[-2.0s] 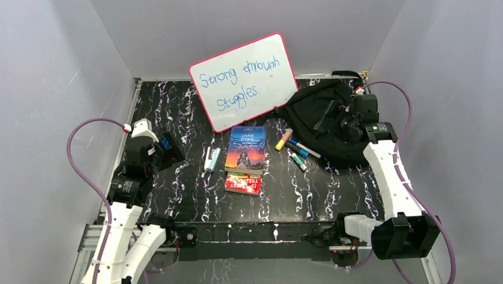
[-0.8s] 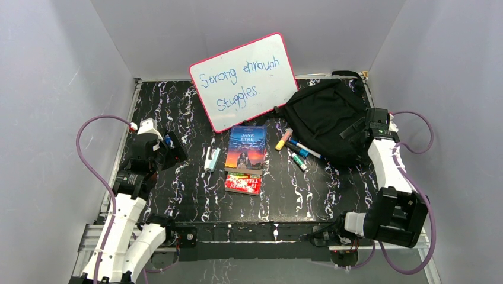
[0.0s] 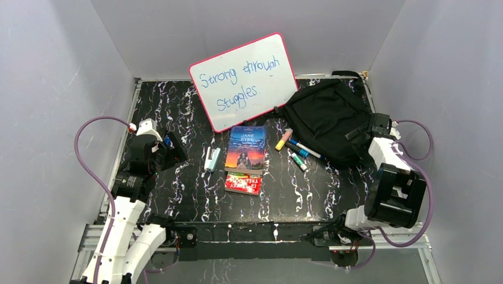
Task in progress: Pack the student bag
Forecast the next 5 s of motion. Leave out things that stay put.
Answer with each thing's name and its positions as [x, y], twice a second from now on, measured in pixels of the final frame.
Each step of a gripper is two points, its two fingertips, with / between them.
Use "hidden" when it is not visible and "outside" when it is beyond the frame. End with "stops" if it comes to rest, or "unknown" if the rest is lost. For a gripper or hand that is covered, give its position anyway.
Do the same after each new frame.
black backpack: [330, 122] [330, 120] [335, 115] [345, 106] [346, 84] [307, 87] [222, 125] [206, 148] [210, 167] stops
left gripper: [171, 132]/[187, 159] [171, 132]/[187, 159] [172, 132]/[187, 159] [172, 132]/[188, 159] [172, 132]/[188, 158] [159, 130]/[179, 156] [130, 125]/[159, 149] [140, 127]/[168, 149] [163, 130]/[185, 152] [179, 135]/[203, 155] [186, 145]/[212, 162]
right gripper: [346, 137]/[357, 154] [351, 144]/[357, 154] [359, 128]/[362, 134] [372, 94]/[375, 99] [375, 57]/[378, 62] [328, 54]/[331, 59] [220, 93]/[223, 98] [213, 119]/[215, 124] [237, 141]/[239, 146] [242, 146]/[243, 150] [242, 147]/[244, 151]

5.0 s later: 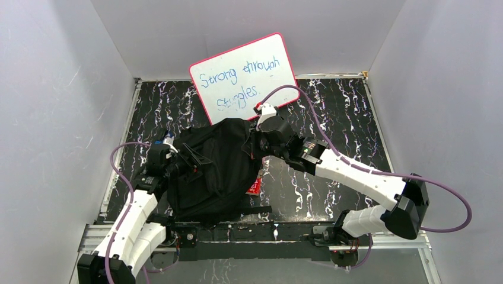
left gripper: [186, 145]/[212, 162] [207, 158]/[213, 161] [210, 147]/[213, 150] [209, 148]/[211, 151] [208, 150]/[211, 153] [209, 151]/[211, 154] [209, 151]/[211, 155] [209, 152]/[211, 155] [208, 153]/[211, 155] stops
right gripper: [242, 147]/[244, 151] [247, 147]/[248, 152] [263, 161]/[265, 166] [266, 157]/[267, 172] [252, 159]/[255, 177] [231, 168]/[236, 188] [214, 176]/[221, 197] [214, 180]/[220, 197] [218, 187]/[222, 195] [234, 183]/[237, 189] [247, 179]/[249, 183]

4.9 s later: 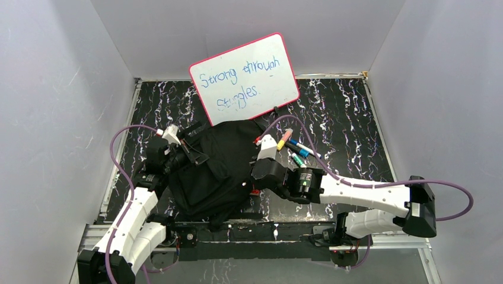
black backpack: [217, 169] [215, 168] [211, 167] [211, 165] [211, 164] [211, 164] [212, 163] [212, 162] [219, 141] [235, 116] [249, 99]
left gripper: [207, 155]/[209, 158] [198, 126]/[211, 158] [200, 126]/[214, 151] [205, 132]/[220, 160] [221, 146]/[230, 169] [225, 159]/[229, 169] [224, 164]/[226, 168] [223, 164]/[225, 167] [213, 137]/[214, 140] [217, 109]/[218, 113] [232, 92]/[233, 96]
right gripper: [247, 180]/[249, 184] [246, 173]/[248, 178] [232, 163]/[234, 167] [227, 147]/[229, 151] [226, 143]/[227, 147] [229, 142]/[230, 145] [254, 121]/[255, 125] [260, 109]/[262, 113] [262, 75]/[264, 79] [274, 49]/[276, 53] [286, 45]/[288, 49]

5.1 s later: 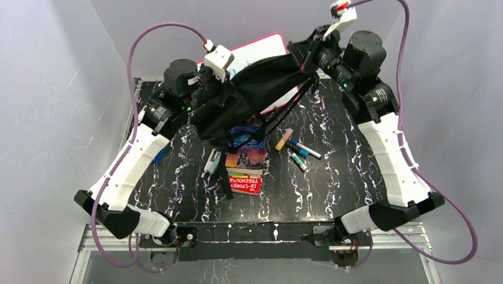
black backpack: [250, 98] [251, 147] [254, 154] [254, 155] [253, 156] [252, 159] [249, 166] [251, 166] [251, 168] [250, 170] [248, 172]
left gripper: [233, 91]/[234, 95] [233, 143]/[233, 148] [251, 154]/[257, 172] [262, 161]/[266, 175] [268, 164]/[270, 174] [269, 171]/[270, 177] [259, 188]/[260, 193] [252, 196]/[252, 202] [256, 178]/[257, 192] [272, 159]/[277, 179] [281, 155]/[289, 175]
right gripper: [287, 45]/[289, 49] [287, 121]/[288, 124] [282, 147]/[284, 151] [286, 147]/[287, 151] [290, 147]/[292, 151] [296, 147]/[297, 151] [306, 147]/[307, 150] [301, 140]/[302, 144] [291, 142]/[292, 146] [286, 147]/[287, 150] [285, 148]/[286, 151]

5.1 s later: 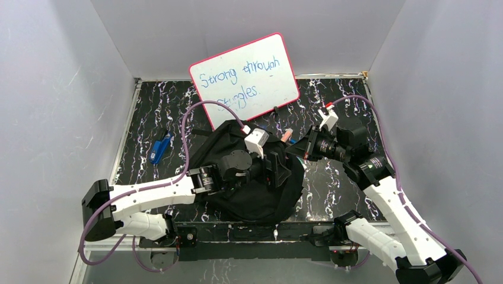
left gripper: [282, 155]/[291, 174] [282, 158]/[288, 173] [281, 167]/[283, 172] [279, 172]/[280, 177] [278, 174]/[278, 179] [280, 170]/[281, 174] [282, 164]/[283, 169] [278, 159]/[279, 164] [259, 145]/[260, 149] [239, 130]/[240, 134] [237, 128]/[239, 132]
right gripper: [284, 148]/[286, 151] [284, 148]/[286, 151] [284, 148]/[286, 151] [284, 145]/[285, 148] [280, 139]/[281, 142] [272, 131]/[274, 134] [265, 125]/[266, 128] [264, 123]/[267, 127] [274, 127]/[282, 135] [284, 132]/[297, 144] [286, 145]/[294, 155]

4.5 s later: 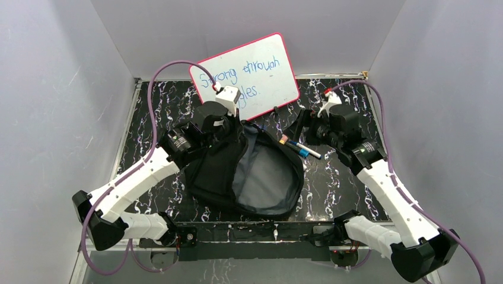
black backpack: [244, 171] [243, 168] [241, 166] [238, 143] [184, 131] [174, 147] [175, 158] stops
left gripper: [239, 130]/[240, 134] [237, 128]/[239, 132] [235, 126]/[237, 130] [215, 107]/[217, 111] [175, 93]/[177, 97] [173, 108]/[175, 111] [166, 119]/[168, 122] [157, 122]/[160, 125] [158, 124]/[161, 127] [158, 122]/[161, 126] [150, 106]/[160, 121]
right gripper: [284, 132]/[297, 144] [286, 145]/[294, 155] [289, 157]/[292, 167] [275, 131]/[276, 135] [226, 123]/[227, 127] [213, 136]/[215, 140] [214, 145]/[215, 149] [213, 139]/[215, 148] [210, 126]/[213, 138] [201, 139]/[204, 146] [186, 148]/[190, 153]

